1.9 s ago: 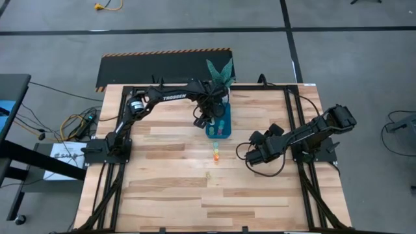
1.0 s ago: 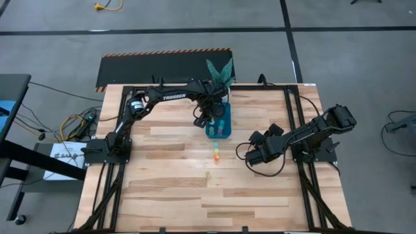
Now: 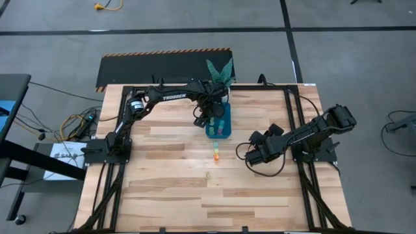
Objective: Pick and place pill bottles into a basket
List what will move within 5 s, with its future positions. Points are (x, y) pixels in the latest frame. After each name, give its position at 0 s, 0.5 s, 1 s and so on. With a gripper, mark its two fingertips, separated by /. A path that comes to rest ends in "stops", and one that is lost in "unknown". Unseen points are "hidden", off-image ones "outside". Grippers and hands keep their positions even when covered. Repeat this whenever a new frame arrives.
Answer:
robot's left gripper: (214, 117)/(211, 123) (212, 114)/(209, 120) (214, 107)/(211, 114) (205, 128)/(202, 134) (182, 157)/(178, 163) (192, 148)/(187, 156) (200, 151)/(197, 158) (207, 159)/(202, 166) (211, 165)/(205, 171) (211, 164)/(205, 170) (209, 171)/(203, 177)

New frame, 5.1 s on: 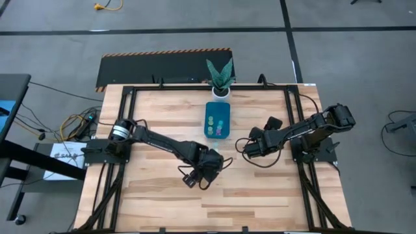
robot's left gripper: (209, 172)/(203, 178) (211, 173)/(205, 178) (211, 172)/(205, 178) (212, 173)/(206, 178) (212, 173)/(206, 179) (212, 175)/(206, 180) (212, 174)/(207, 179) (212, 175)/(209, 178) (215, 171)/(212, 174) (218, 153)/(216, 157) (214, 126)/(211, 130)

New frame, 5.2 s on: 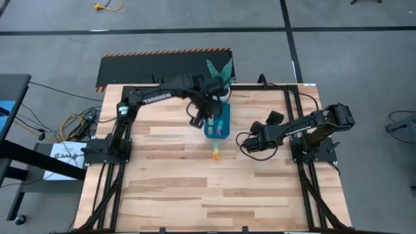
pale yellow pill bottle: hidden (209, 106) (209, 103) (210, 103) (212, 105) (214, 109) (216, 112) (218, 114) stops
robot's left gripper: (213, 115)/(211, 118) (211, 102)/(209, 106) (211, 99)/(209, 103) (214, 99)/(212, 103) (213, 103)/(211, 106) (219, 104)/(217, 108) (220, 108)/(218, 111) (220, 111)/(218, 115) stops
robot's right gripper: (267, 126)/(270, 121) (246, 129)/(248, 123) (238, 129)/(239, 123) (241, 134)/(241, 128) stops

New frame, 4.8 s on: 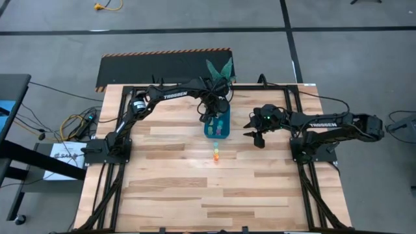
robot's left gripper: (220, 112)/(218, 116) (212, 110)/(210, 114) (210, 133)/(207, 137) (206, 161)/(202, 165) (208, 173)/(204, 177) (201, 176)/(199, 179) (209, 166)/(207, 169) (218, 156)/(216, 159) (226, 161)/(222, 164) (225, 161)/(221, 165) (222, 155)/(216, 159)
robot's right gripper: (243, 134)/(243, 128) (243, 134)/(243, 128) (243, 134)/(243, 128) (243, 135)/(243, 129) (245, 154)/(242, 148) stops

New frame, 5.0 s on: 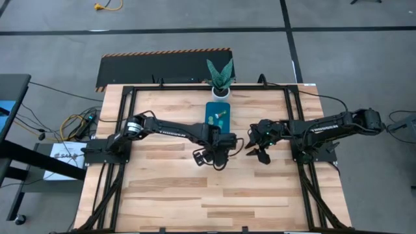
robot's left gripper: (222, 155)/(216, 159) (223, 157)/(217, 160) (221, 158)/(215, 161) (221, 156)/(215, 159) (221, 156)/(215, 159) (220, 158)/(214, 160) (219, 158)/(213, 160) (219, 158)/(213, 160) (219, 161)/(215, 162) (219, 154)/(215, 156) (220, 131)/(217, 135)

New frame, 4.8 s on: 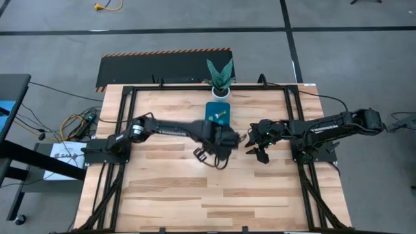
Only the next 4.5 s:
orange pill bottle: hidden (216, 116) (217, 105) (217, 108) (215, 112) (215, 113) (214, 114) hidden (212, 114) (212, 114)
robot's left gripper: (219, 144)/(215, 147) (217, 117)/(214, 120) (219, 99)/(218, 103) (219, 105)/(217, 108) (217, 109)/(216, 112) (218, 109)/(216, 113) (217, 109)/(215, 113) (210, 111)/(208, 115) (211, 139)/(207, 143) (221, 160)/(215, 162)

